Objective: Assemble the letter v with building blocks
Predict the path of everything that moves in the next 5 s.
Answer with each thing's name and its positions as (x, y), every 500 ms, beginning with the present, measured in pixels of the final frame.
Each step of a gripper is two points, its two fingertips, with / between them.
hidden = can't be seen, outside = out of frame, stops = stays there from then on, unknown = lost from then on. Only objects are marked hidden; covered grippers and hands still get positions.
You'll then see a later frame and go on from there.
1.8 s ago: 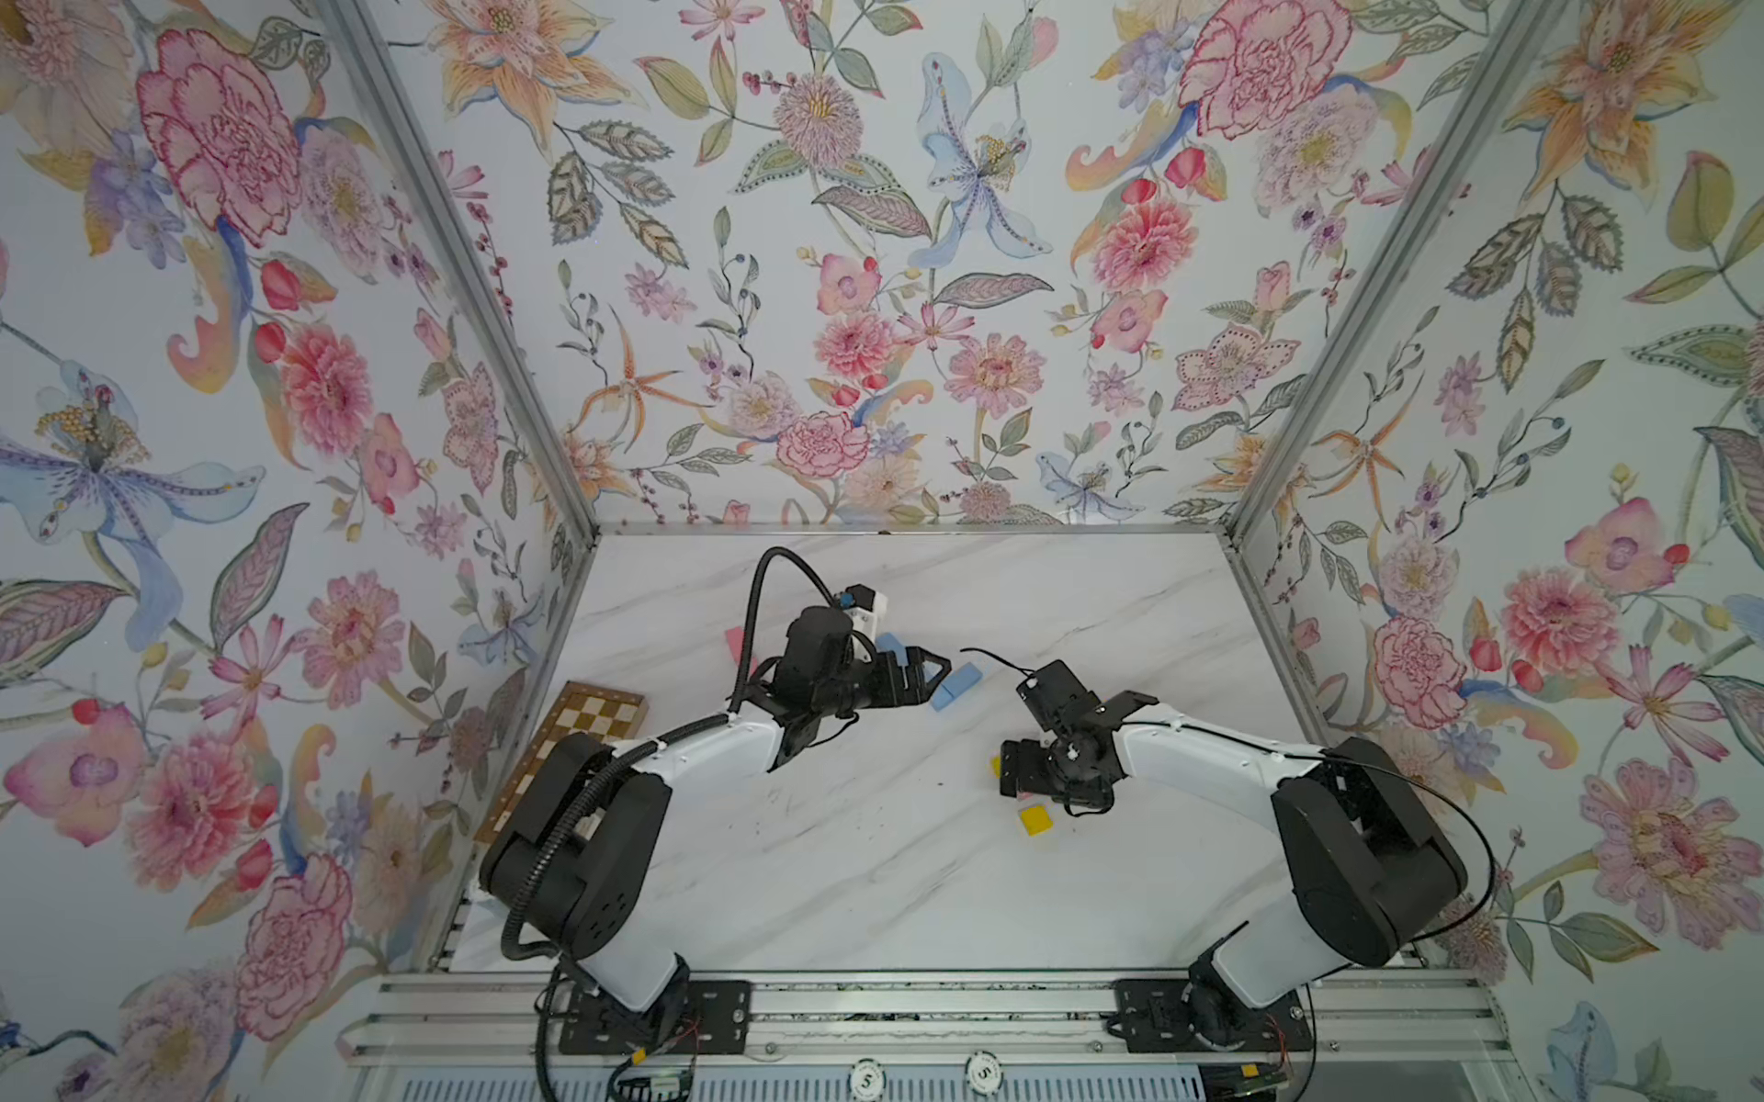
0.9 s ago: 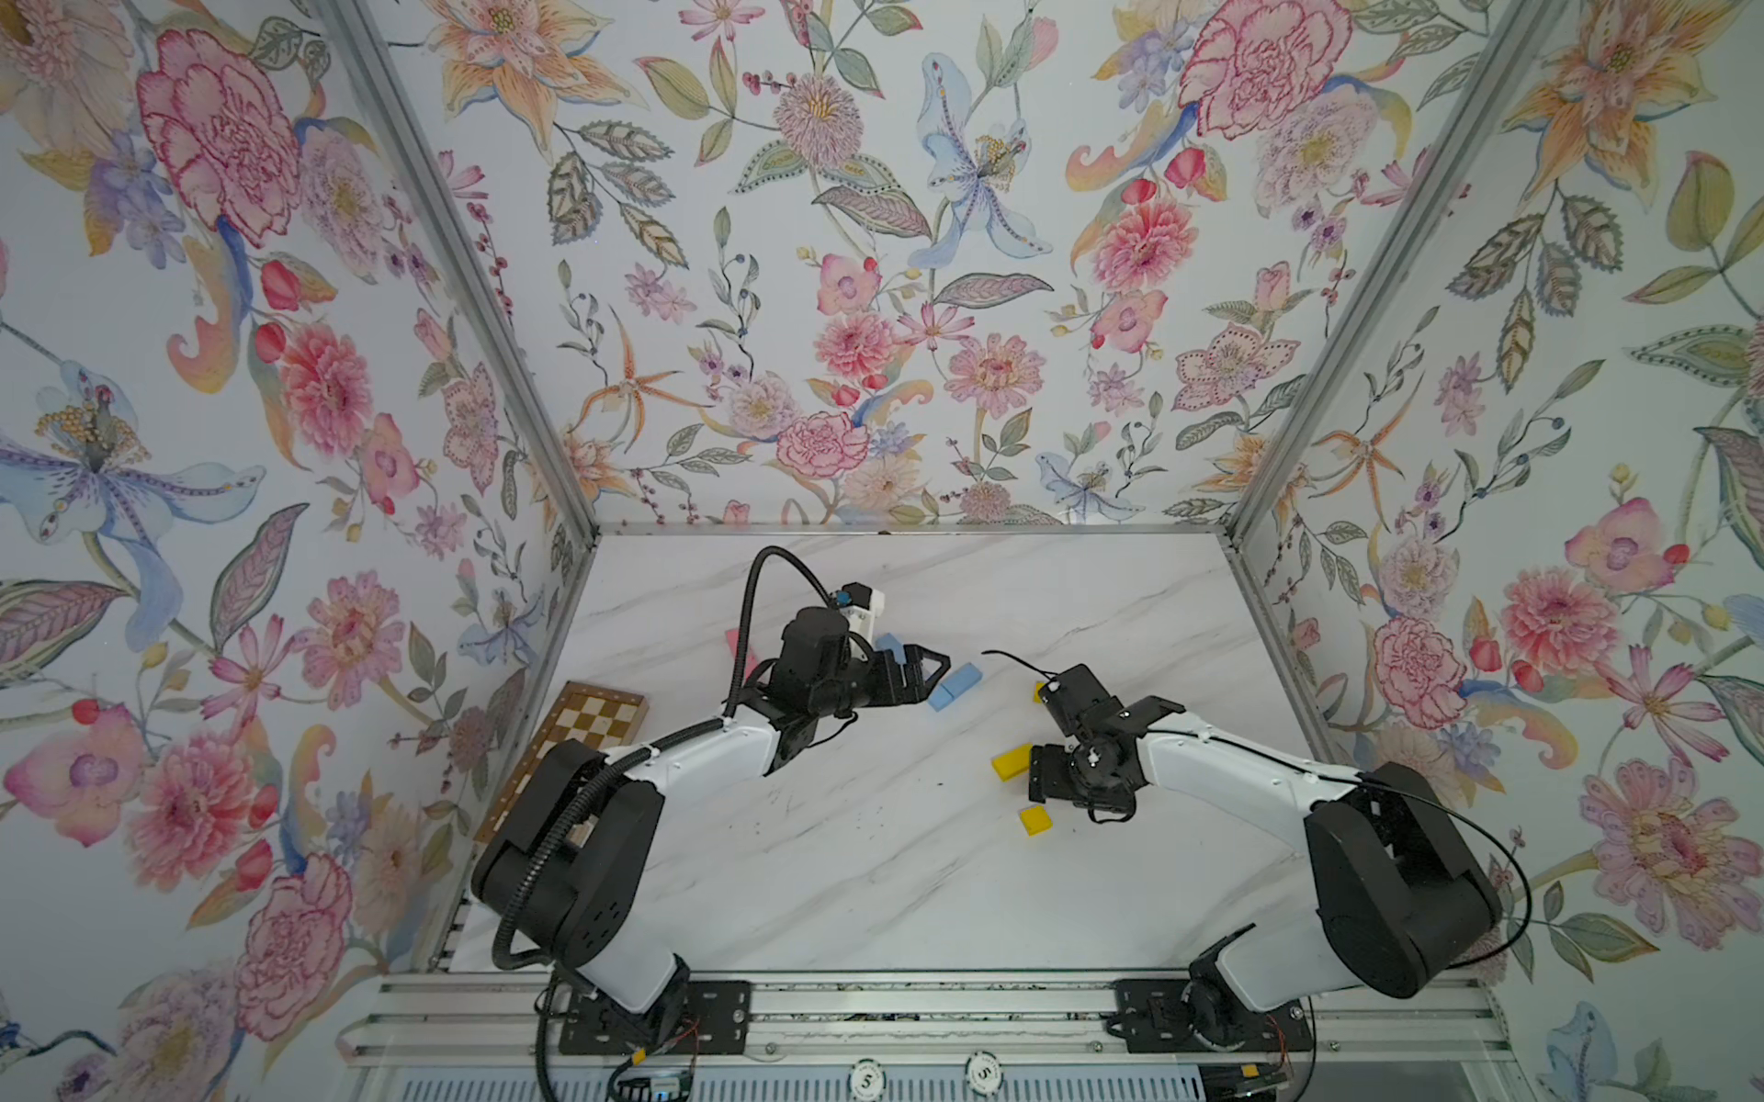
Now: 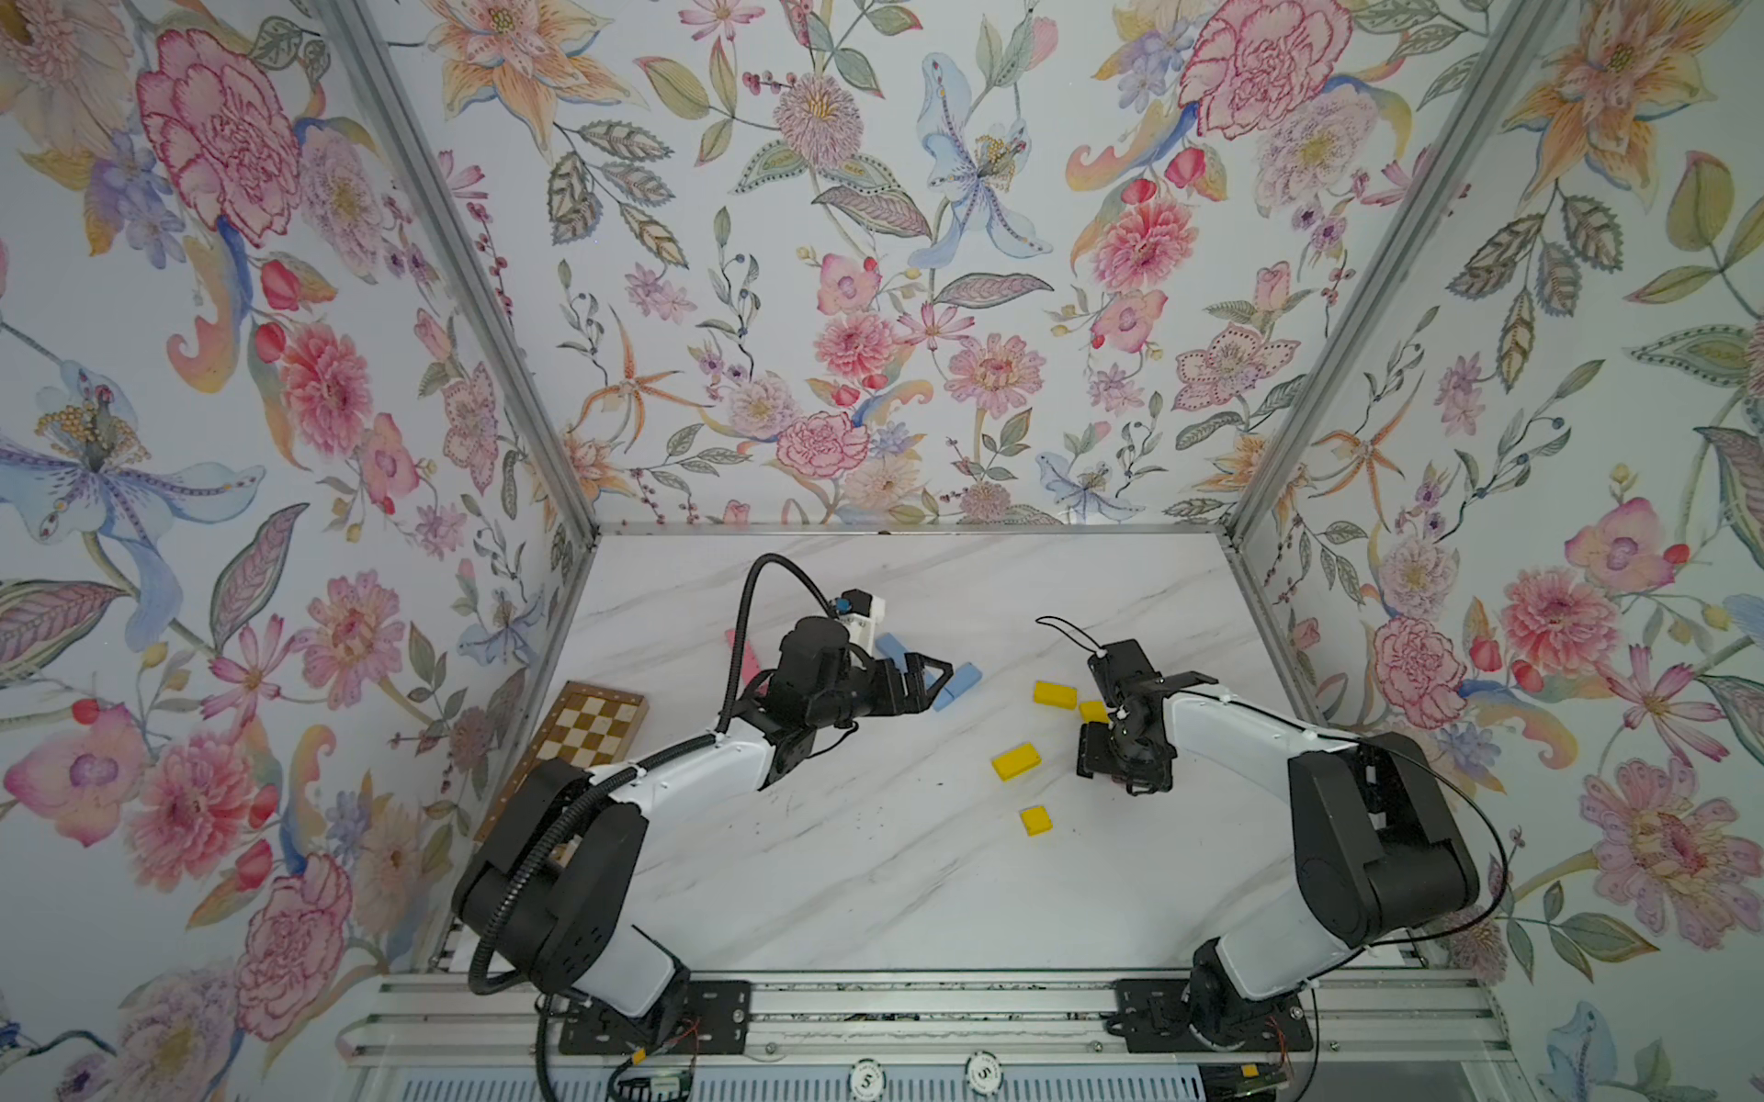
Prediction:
short pink block: hidden (1100, 769) (1100, 769) (1092, 772) (1072, 780) (1078, 760) (1031, 631) (1006, 645) stops
robot's left gripper: (902, 675)/(952, 671) (915, 682)/(964, 679) (915, 681)/(965, 678) (914, 684)/(964, 680) (914, 684)/(964, 680) (912, 685)/(963, 685) (878, 614)/(943, 631) (860, 630)/(923, 653) (878, 610)/(940, 638) (947, 587)/(997, 611) (988, 622)/(1031, 641)
robot's right gripper: (1087, 770)/(1137, 779) (1072, 765)/(1123, 770) (1072, 767)/(1128, 764) (1068, 763)/(1106, 761) (1044, 773)/(1083, 775) (1067, 749)/(1084, 752) (1025, 619)/(1038, 628) (996, 636)/(1009, 647) (991, 617)/(1029, 650) (1089, 585)/(1134, 630) (1100, 635)/(1142, 682)

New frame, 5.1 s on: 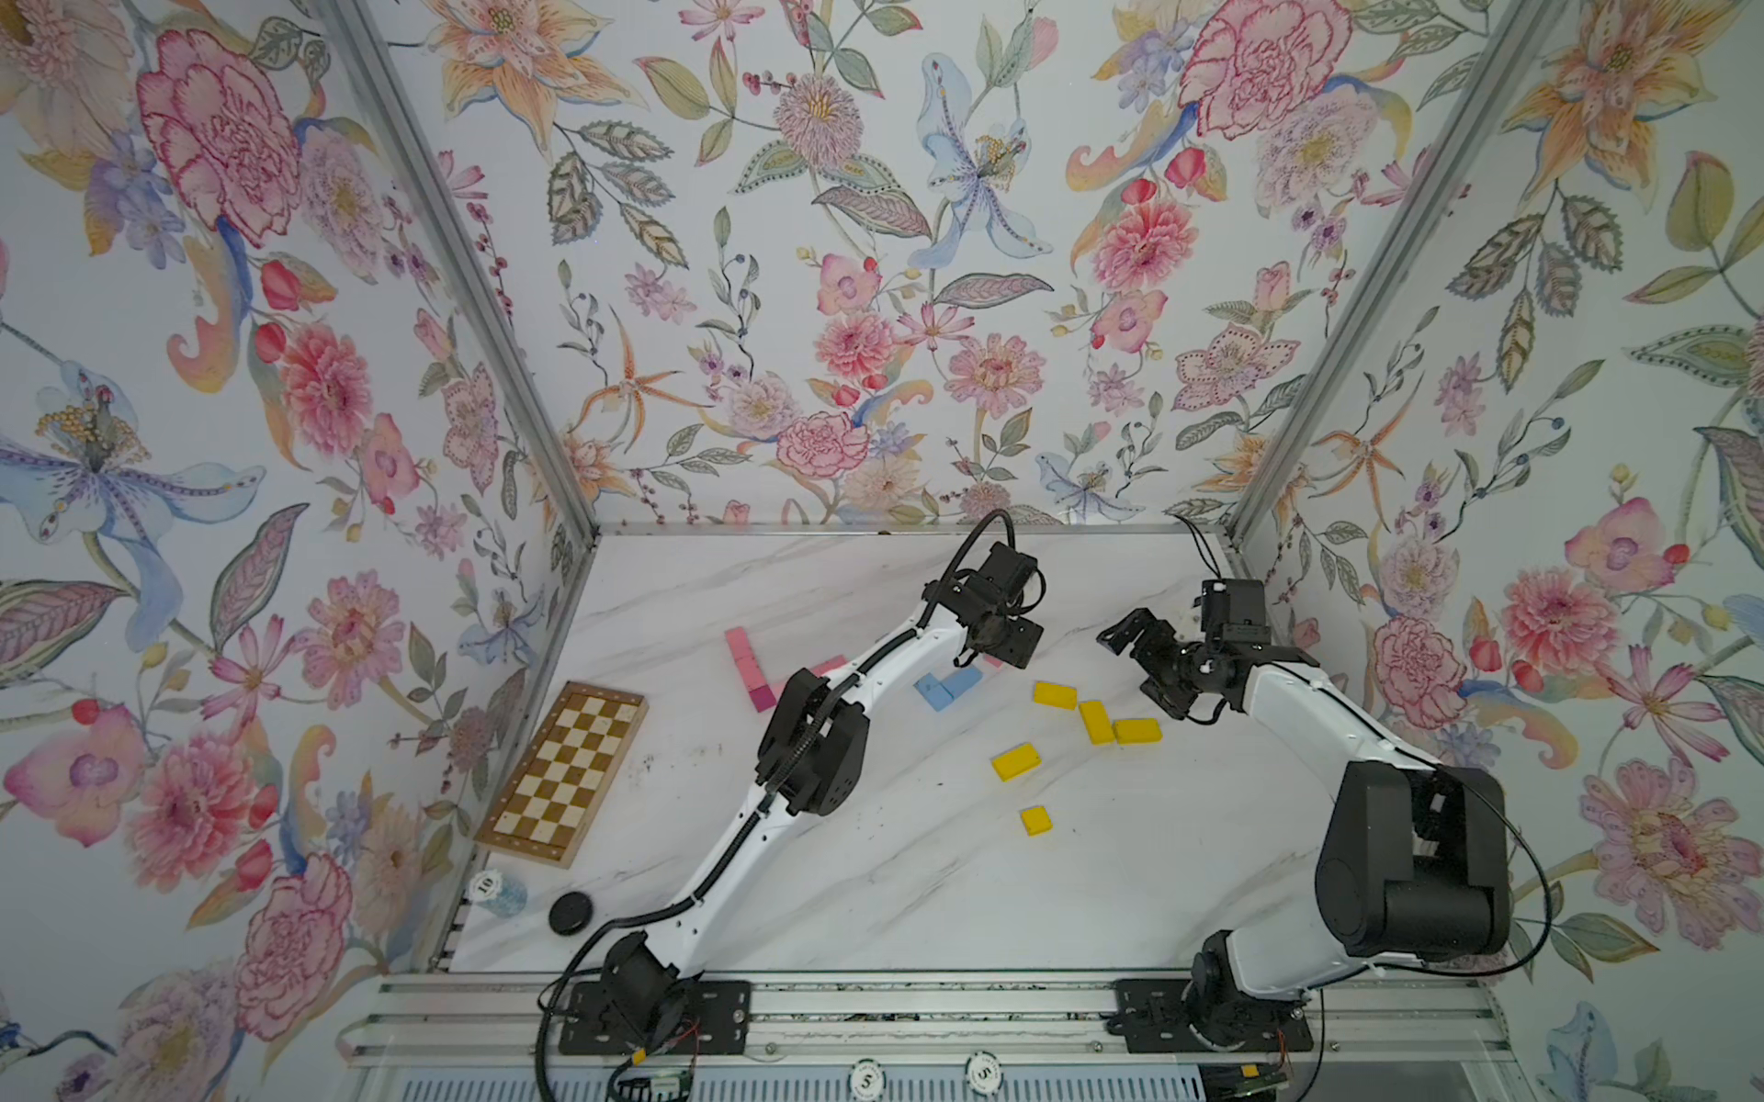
robot's left gripper: (988, 628)/(1029, 646) (983, 641)/(1020, 655) (991, 642)/(1014, 652) (986, 648)/(1002, 658) (985, 651)/(1000, 662) (983, 652)/(998, 663) (979, 654)/(994, 665) (978, 653)/(994, 666) (970, 649)/(998, 670) (966, 576)/(1021, 601) (874, 575)/(931, 574)
robot's right gripper: (1100, 638)/(1140, 684) (1097, 638)/(1131, 686) (1095, 639)/(1128, 688) (1091, 639)/(1124, 688) (1075, 643)/(1110, 689) (1071, 643)/(1106, 689) (1068, 644)/(1104, 690) (1068, 641)/(1103, 687) (1065, 642)/(1101, 687) (1084, 625)/(1134, 662) (1035, 685)/(1092, 680)

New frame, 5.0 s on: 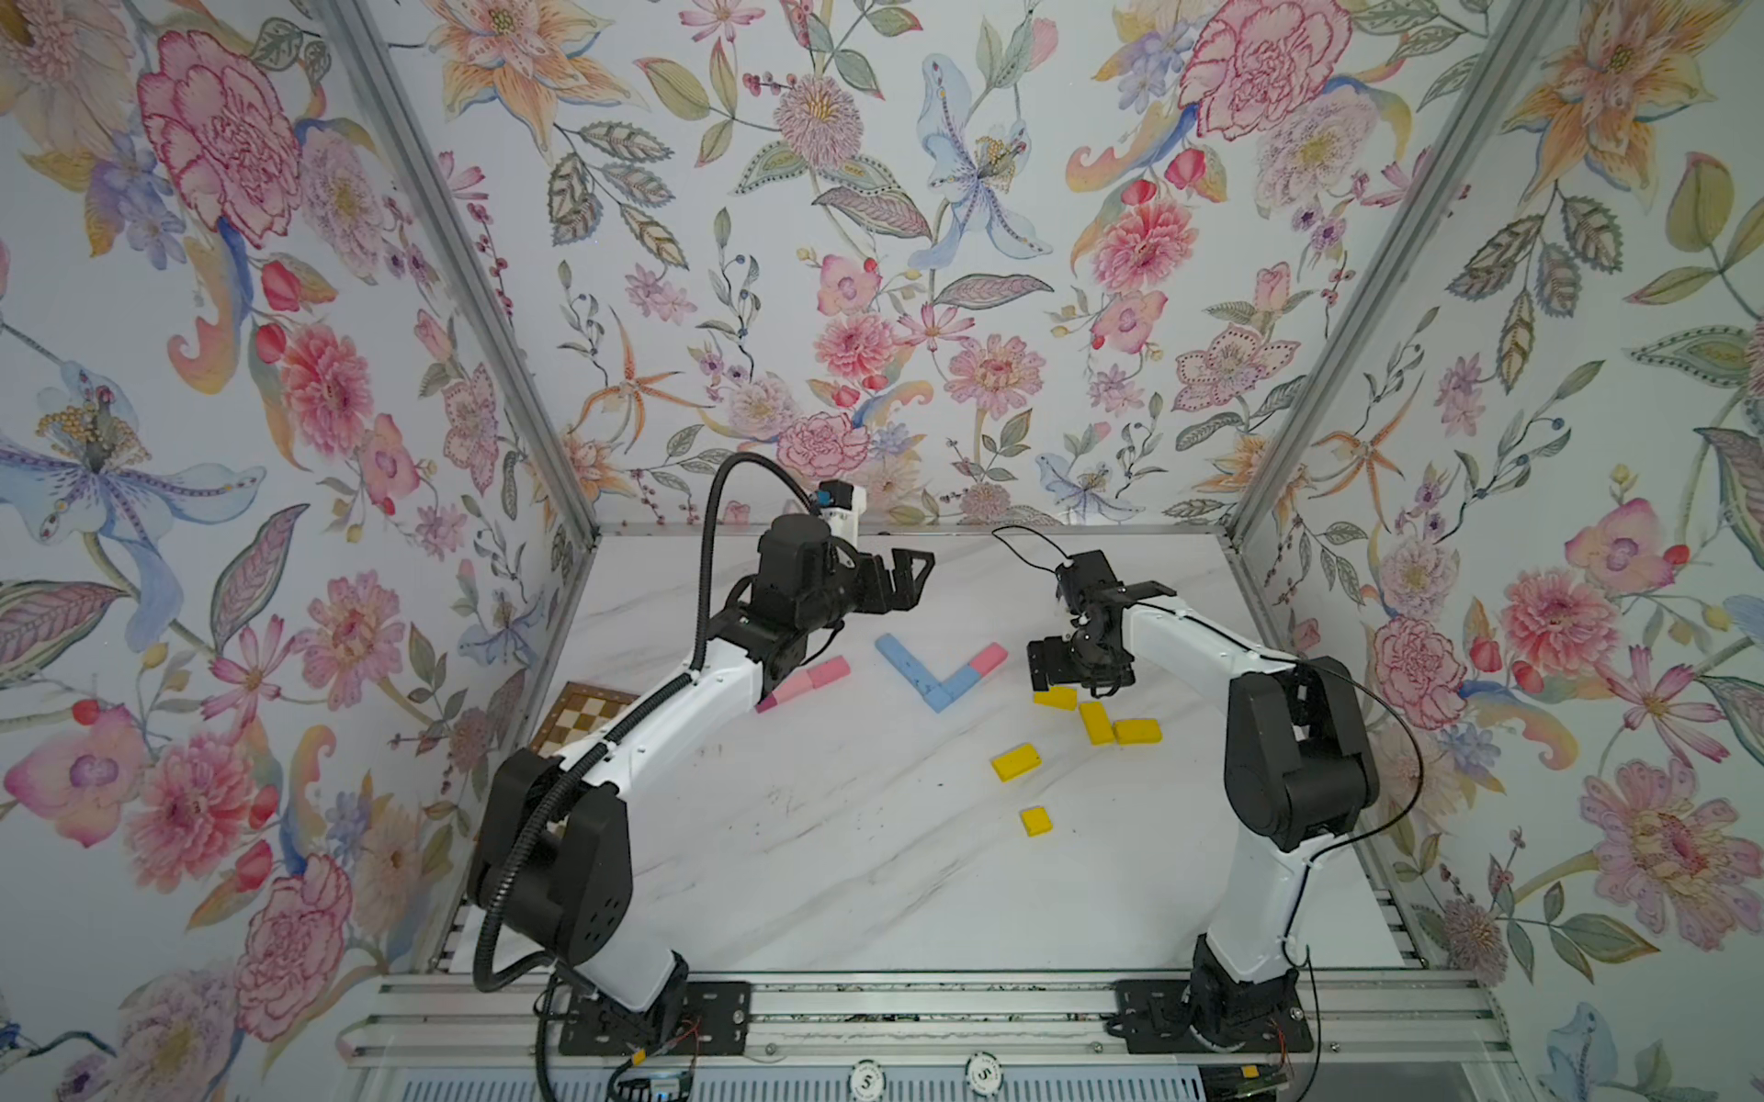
yellow rectangular block: (1056, 694) (1056, 694) (1062, 698) (1071, 682) (1063, 668) hidden hidden hidden hidden hidden (885, 733)
robot's left gripper: (875, 560)/(933, 560) (861, 663)/(910, 651) (868, 660)/(915, 646) (879, 659)/(926, 646) (889, 668)/(936, 655) (889, 670)/(936, 656) (885, 674)/(934, 661) (759, 672)/(811, 644) (752, 731)/(794, 693) (755, 731)/(796, 693) (818, 689)/(870, 670)
robot's right gripper: (1037, 681)/(1095, 678) (1039, 698)/(1086, 684) (1031, 709)/(1073, 697) (1054, 700)/(1078, 694) (1045, 665)/(1060, 660) (1039, 666)/(1054, 659) (1043, 666)/(1058, 660) (917, 688)/(934, 683) (884, 730)/(900, 723) (878, 747)/(901, 733) (995, 624)/(1060, 623)

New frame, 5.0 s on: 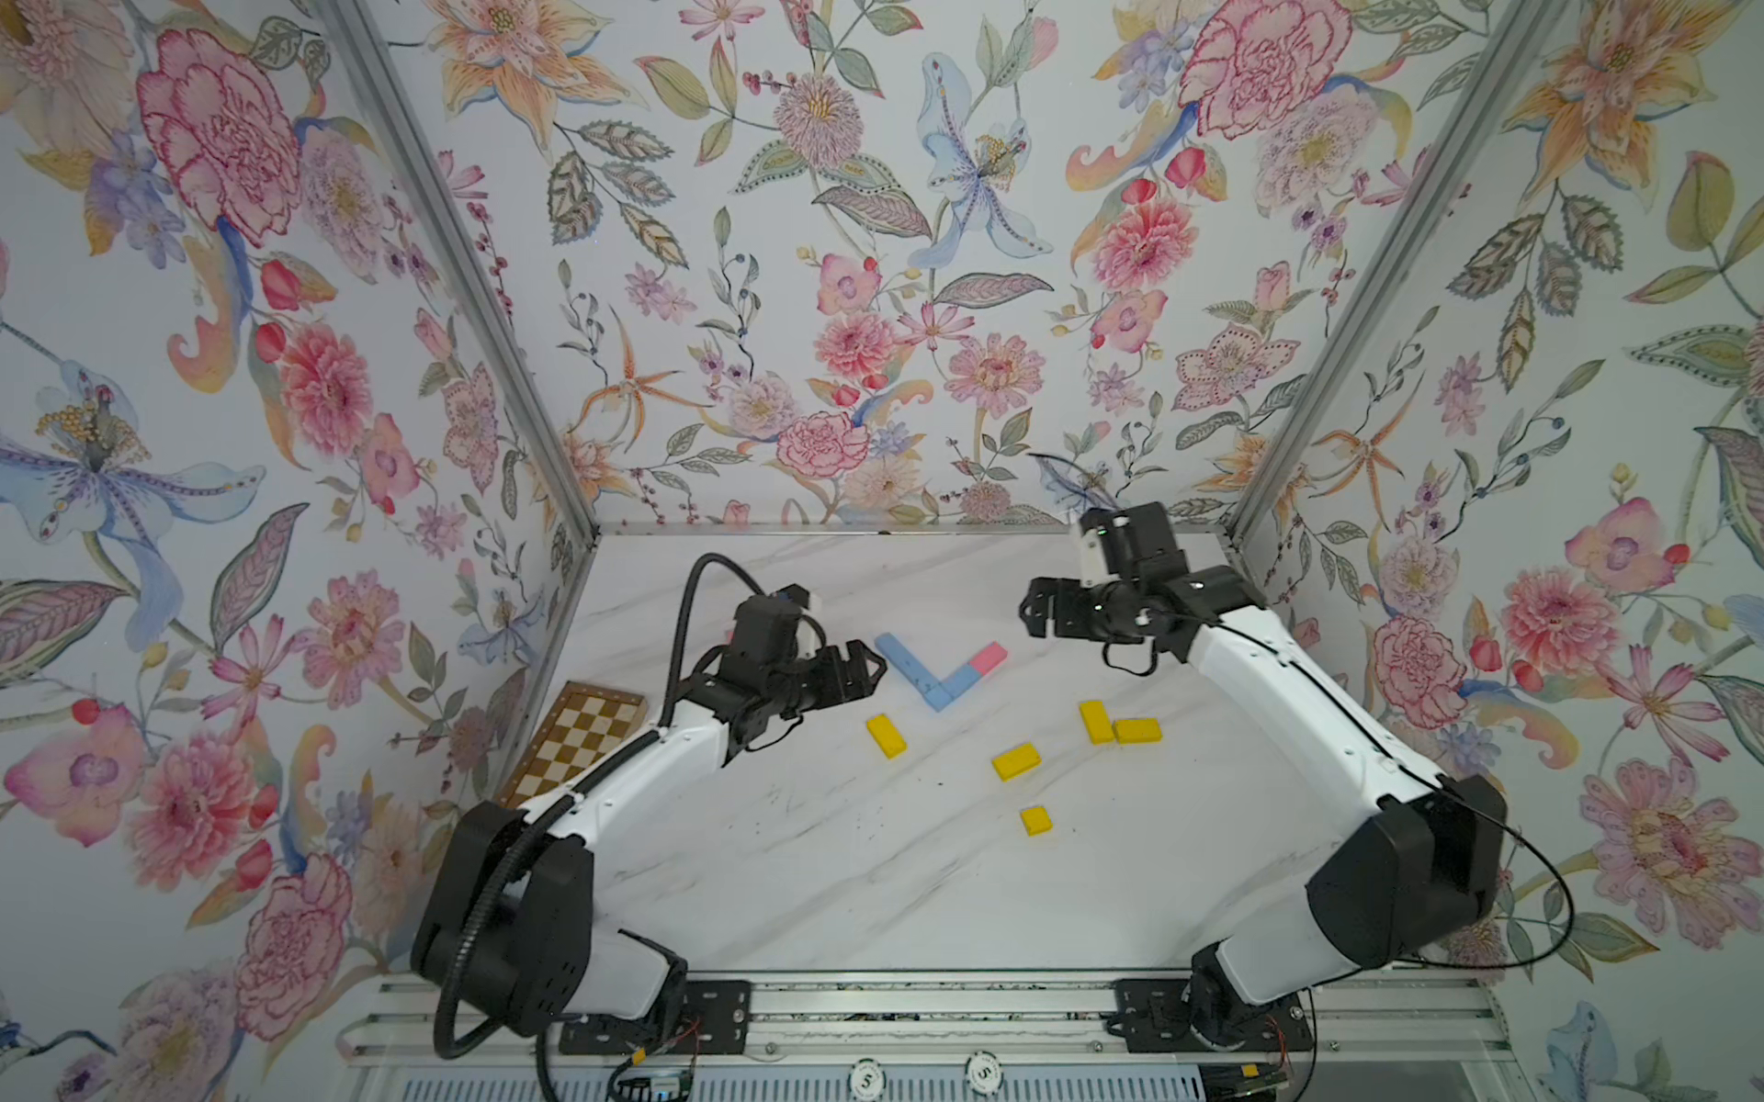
yellow rectangular block: (1014, 760) (1014, 760) hidden hidden hidden (921, 788) hidden hidden hidden hidden hidden
robot's left gripper: (835, 681)/(889, 667) (999, 723)/(1041, 759) (1006, 750)/(1019, 762) (951, 750)/(973, 746) (915, 792)/(932, 781) (873, 756)/(936, 719) (752, 740)/(796, 692) (763, 752)/(798, 706) stops
robot's right gripper: (1023, 612)/(1089, 618) (1142, 634)/(1194, 677) (1135, 631)/(1181, 674) (1069, 623)/(1125, 652) (1034, 642)/(1094, 661) (1011, 690)/(1074, 698) (908, 814)/(950, 794) (916, 798)/(932, 790) (912, 789)/(928, 780) stops

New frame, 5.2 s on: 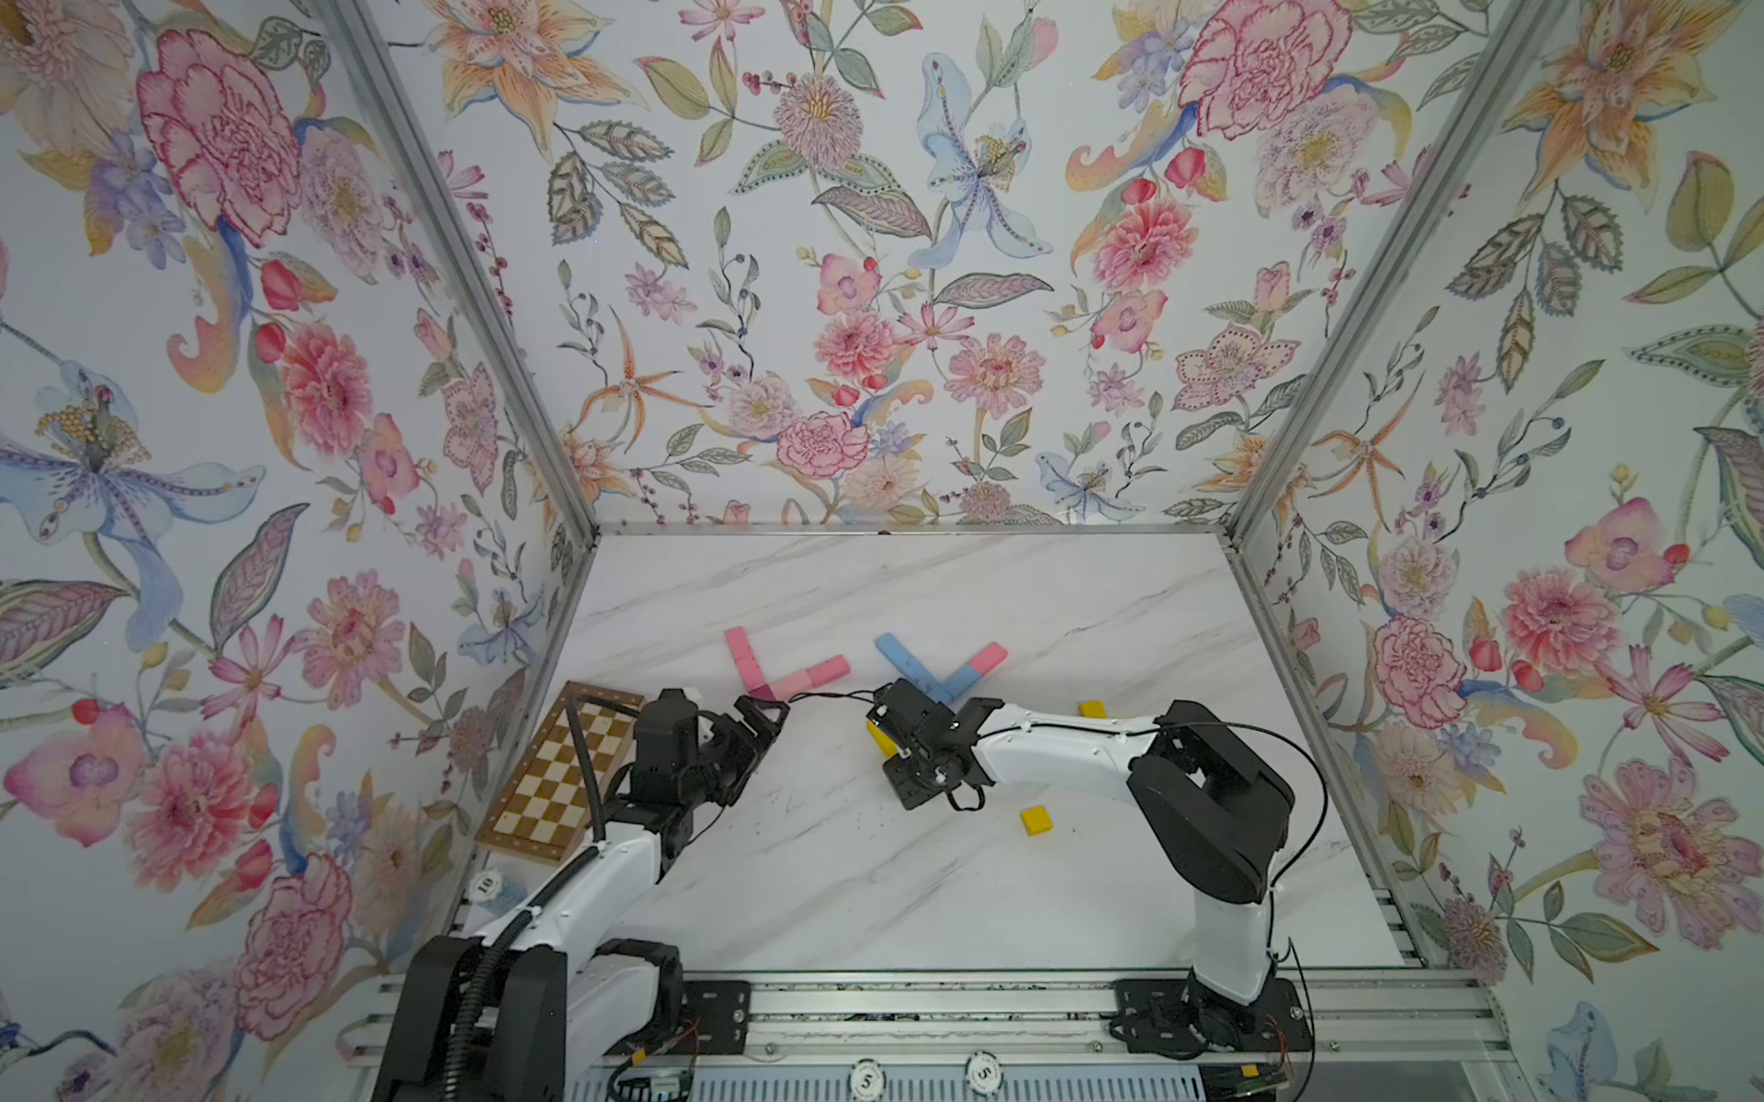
robot's left gripper: (756, 756)/(786, 708) (755, 757)/(786, 709) (778, 735)/(812, 695) (901, 762)/(932, 726) (873, 729)/(910, 695) (802, 720)/(835, 680) (784, 740)/(816, 698) stops
robot's right gripper: (905, 780)/(921, 771) (902, 782)/(925, 768) (960, 735)/(1025, 720) (1025, 815)/(1079, 813) (1027, 823)/(1053, 820) (963, 824)/(980, 814) (918, 812)/(935, 800) stops

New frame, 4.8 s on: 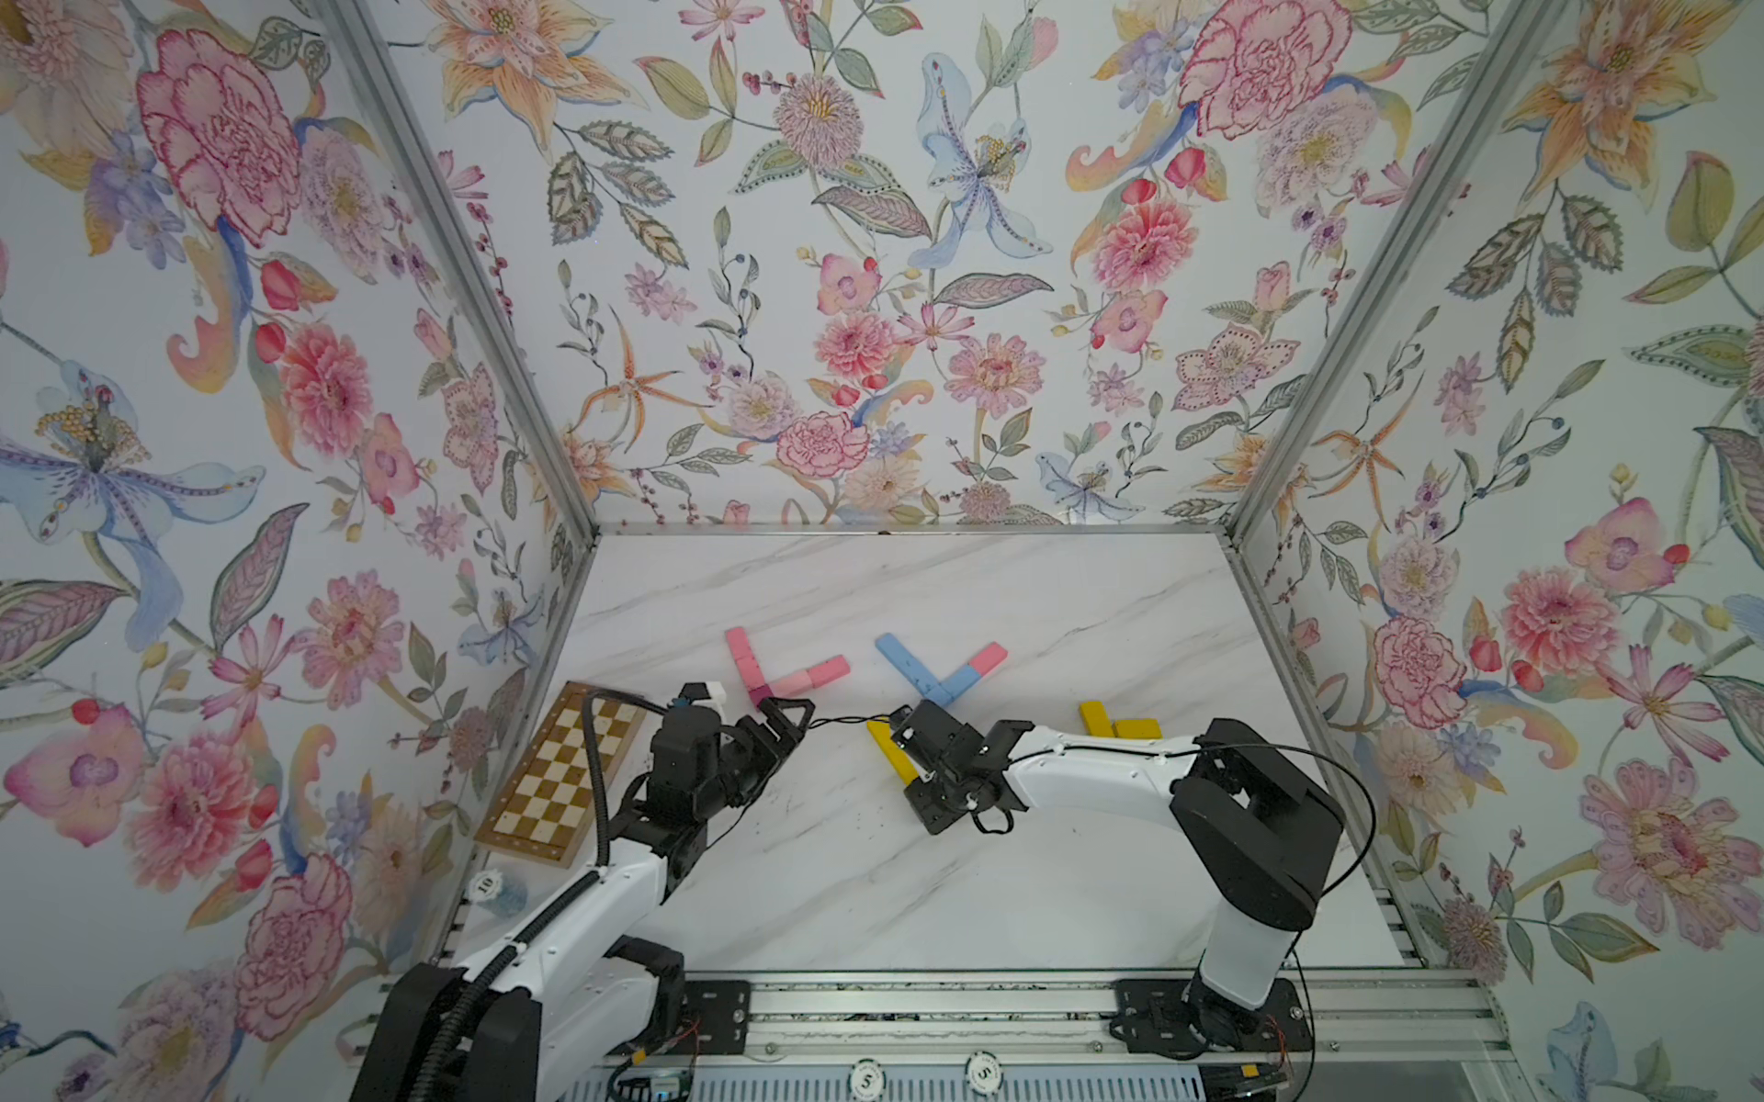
yellow rectangular block: (1094, 722) (1094, 722) (1094, 722) hidden hidden (1094, 722) (1089, 726) (1059, 739) (1006, 754) (969, 764) (959, 771)
robot's left gripper: (779, 748)/(811, 706) (778, 748)/(811, 706) (778, 749)/(811, 706) (778, 748)/(810, 706) (840, 702)/(877, 670) (918, 717)/(959, 691) (912, 716)/(956, 690) (903, 713)/(948, 689) (862, 709)/(906, 686) (837, 720)/(880, 694) (829, 728)/(872, 702)
robot's right gripper: (923, 805)/(938, 794) (920, 803)/(935, 793) (917, 805)/(938, 791) (913, 811)/(952, 784) (1075, 665)/(1139, 678) (1071, 699)/(1110, 704) (1079, 711)/(1097, 712) (1046, 723)/(1064, 728) (990, 738)/(1005, 751) (967, 749)/(980, 763) (962, 757)/(975, 770)

